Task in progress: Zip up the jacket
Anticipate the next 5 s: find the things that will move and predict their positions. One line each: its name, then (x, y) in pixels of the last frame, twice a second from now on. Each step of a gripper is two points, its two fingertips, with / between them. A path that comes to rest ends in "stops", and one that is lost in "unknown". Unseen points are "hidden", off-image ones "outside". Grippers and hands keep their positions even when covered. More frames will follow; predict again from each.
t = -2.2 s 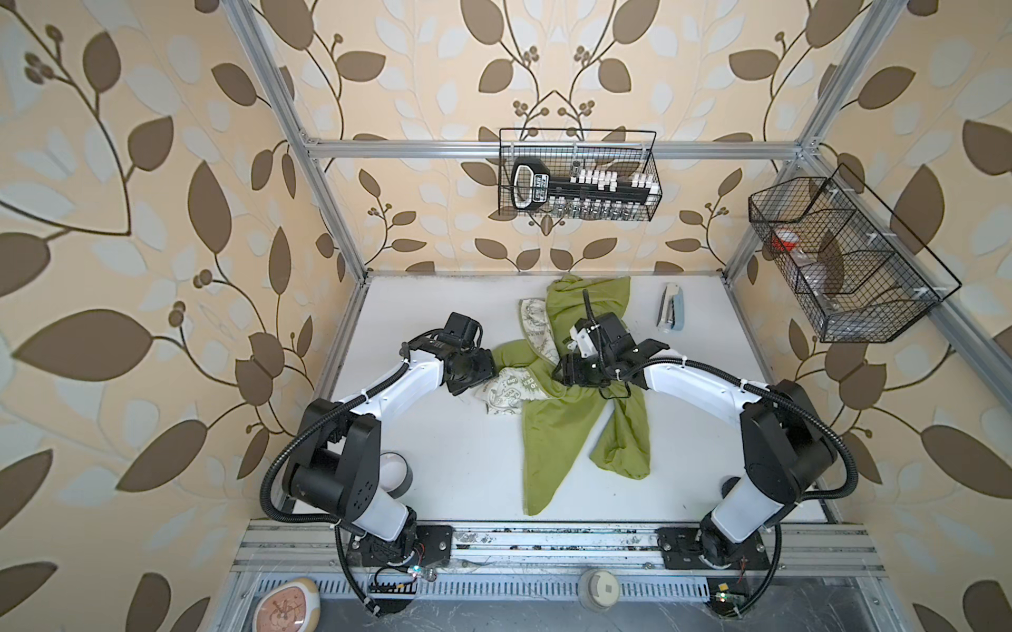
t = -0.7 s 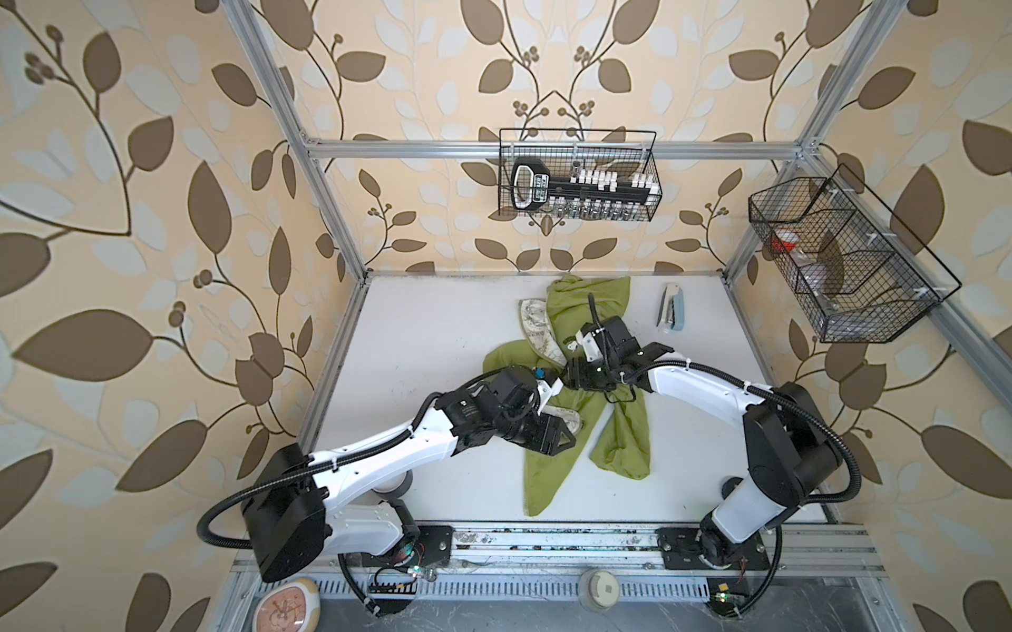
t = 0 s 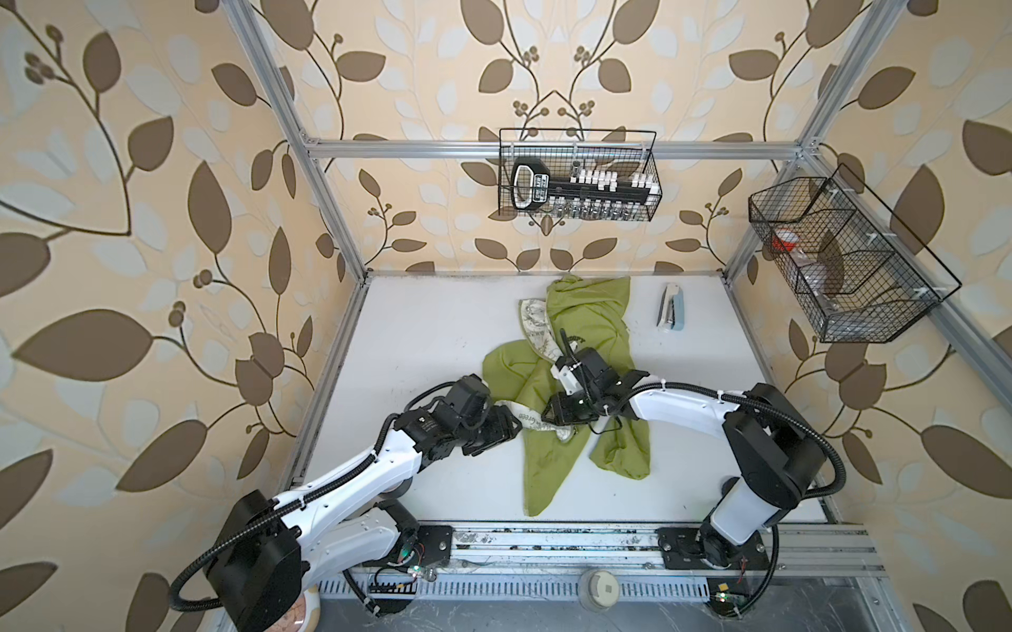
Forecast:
robot's left gripper: (498, 438)/(521, 427) (488, 448)/(510, 434) (509, 463)/(529, 453) (530, 466)/(547, 459) (534, 465)/(550, 458) (530, 467)/(549, 458) (535, 455)/(550, 449) (547, 452)/(548, 452) (545, 414)/(546, 414) (569, 372)/(570, 372) (564, 369)/(564, 369)
robot's right gripper: (542, 418)/(557, 417) (522, 454)/(536, 448) (552, 424)/(562, 422) (569, 420)/(579, 420) (566, 419)/(576, 418) (563, 419)/(574, 419) (561, 419)/(571, 420) (562, 416)/(573, 417) (572, 378)/(600, 385) (585, 358)/(592, 366) (578, 377)/(582, 389)

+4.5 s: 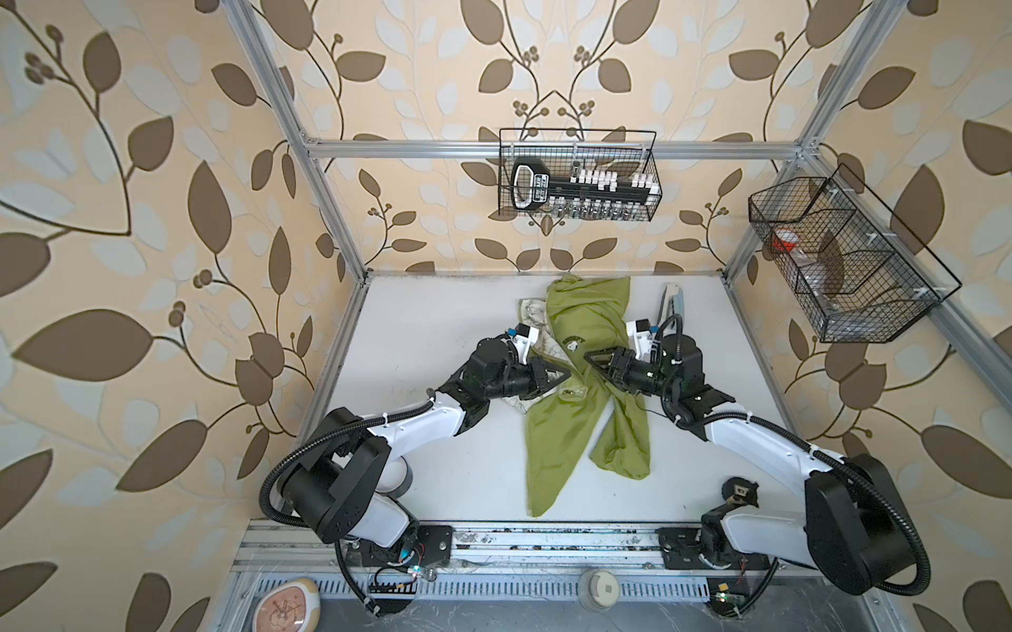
robot's left gripper: (568, 373)/(569, 372) (564, 368)/(565, 368) (561, 372)/(562, 371) (556, 377)/(556, 377) (551, 383)/(558, 373) (554, 386)/(560, 379) (555, 389)/(559, 385) (557, 391)/(561, 387) (560, 390)/(563, 388) stops
robot's right gripper: (585, 356)/(593, 364) (579, 376)/(584, 388) (571, 371)/(573, 388) (565, 365)/(566, 372) (564, 359)/(564, 360) (556, 357)/(556, 358) (560, 365)/(560, 365) (564, 365)/(564, 365) (565, 365)/(565, 366) (566, 364)/(566, 365) (571, 360)/(575, 366)

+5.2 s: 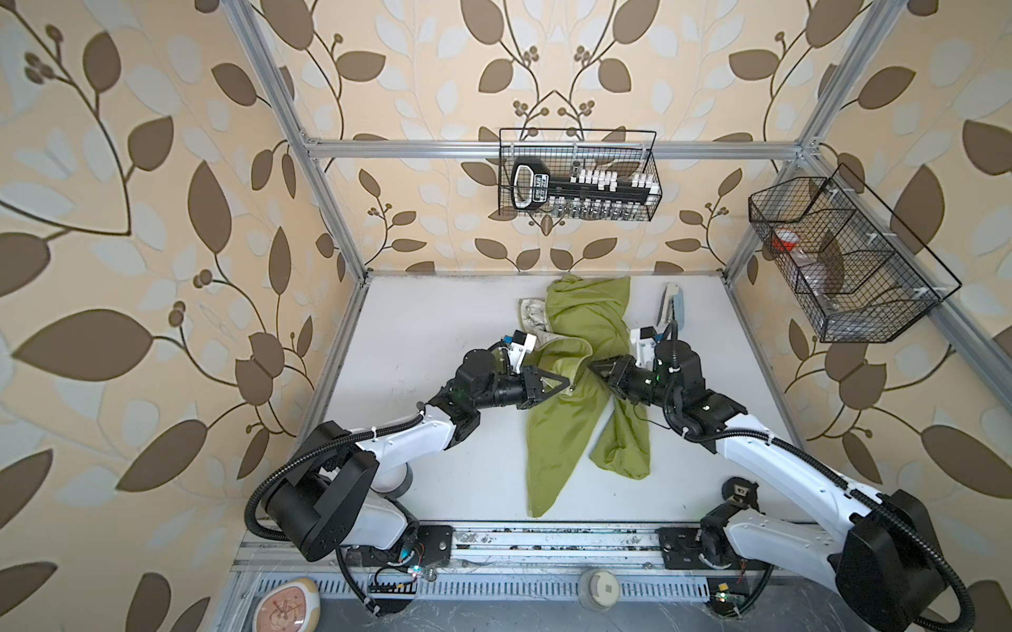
green jacket: (580, 381) (582, 381) (582, 381) (582, 381) (582, 381) (579, 381) (579, 379) (581, 368) (584, 357) stops
robot's left gripper: (568, 383)/(569, 383) (571, 366)/(572, 366) (570, 368)/(571, 367) (568, 373)/(568, 372) (562, 370)/(563, 370) (526, 367)/(526, 366) (523, 365)/(523, 364) (520, 361)/(520, 361) stops
robot's right gripper: (589, 365)/(594, 370) (571, 394)/(574, 396) (569, 376)/(571, 378) (572, 369)/(574, 371) (577, 394)/(584, 399) (561, 448)/(583, 447) (562, 456)/(581, 457) (585, 386)/(586, 386) (592, 357)/(593, 357) (565, 358)/(574, 360) (591, 360)/(610, 364)

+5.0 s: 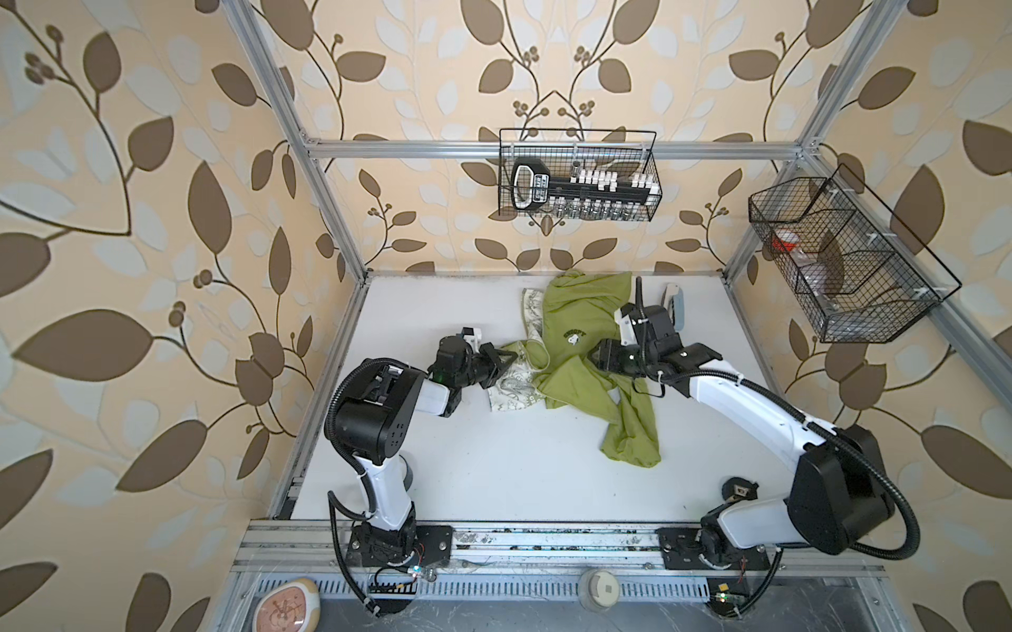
robot's right gripper: (588, 355)/(608, 359) (601, 406)/(621, 411) (595, 408)/(617, 414) (594, 407)/(608, 413) (594, 413)/(599, 416) (581, 428)/(590, 433) (575, 423)/(597, 436) (576, 422)/(597, 437) (574, 433)/(594, 442) (574, 447)/(583, 451) (565, 457)/(573, 459)

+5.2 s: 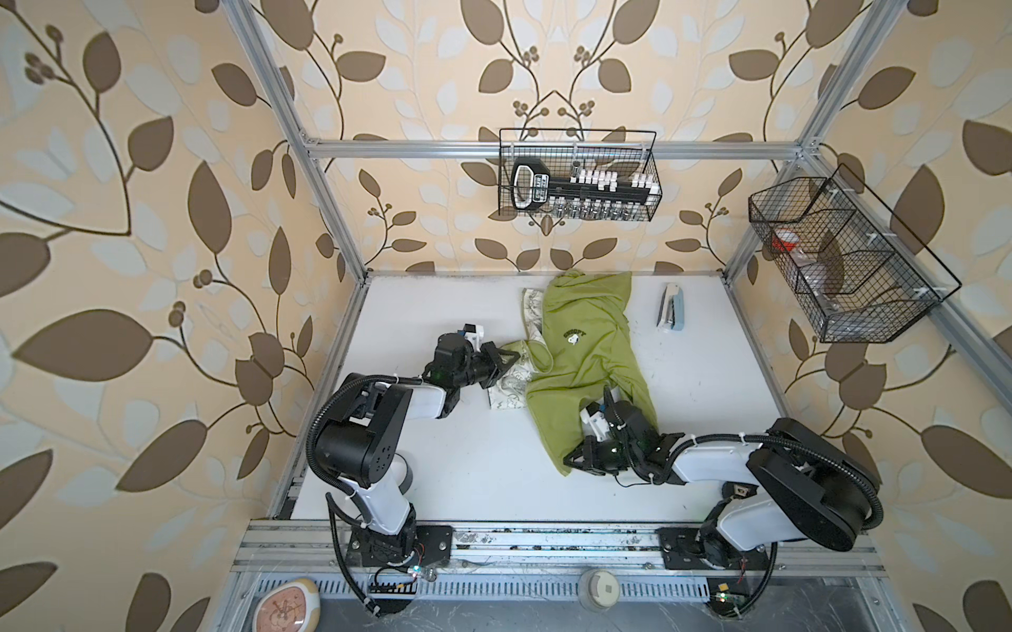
robot's left gripper: (519, 356)/(519, 356) (518, 357)/(519, 356) (518, 356)/(518, 355) (516, 355)/(516, 354) (497, 347)/(498, 346) (499, 369)/(500, 368) stops
robot's right gripper: (565, 462)/(568, 463) (555, 464)/(563, 467) (543, 471)/(549, 474) (551, 440)/(552, 441) (607, 299)/(608, 300) (559, 401)/(560, 401) (544, 400)/(549, 402) (540, 404)/(551, 408) (538, 410)/(555, 414) (531, 401)/(547, 405) (535, 405)/(547, 408)

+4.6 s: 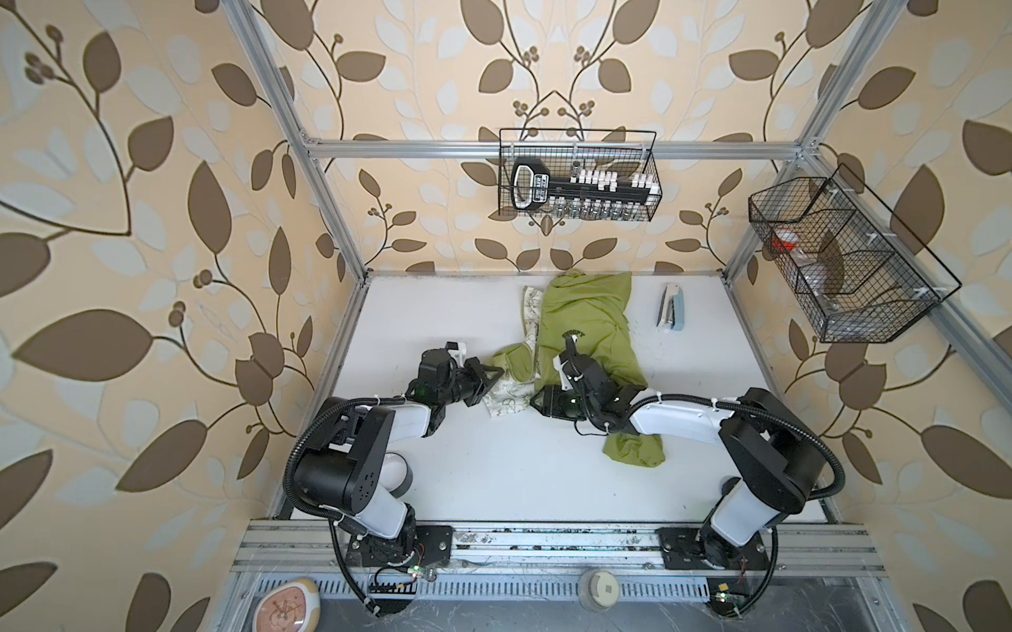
robot's left gripper: (502, 372)/(503, 371) (502, 372)/(503, 371) (503, 372)/(503, 371) (503, 372)/(503, 371) (503, 372)/(503, 371) (503, 372)/(503, 371) (503, 372)/(503, 371) (503, 372)/(503, 371) (503, 371)/(504, 370) (504, 368)/(504, 367) (512, 349)/(512, 349)
robot's right gripper: (531, 402)/(546, 405) (536, 405)/(548, 407) (538, 405)/(545, 406) (538, 404)/(547, 405) (539, 400)/(545, 402) (539, 399)/(544, 401) (539, 400)/(542, 401) (538, 401)/(543, 402) (542, 406)/(543, 406) (544, 395)/(545, 395) (546, 355)/(547, 355)

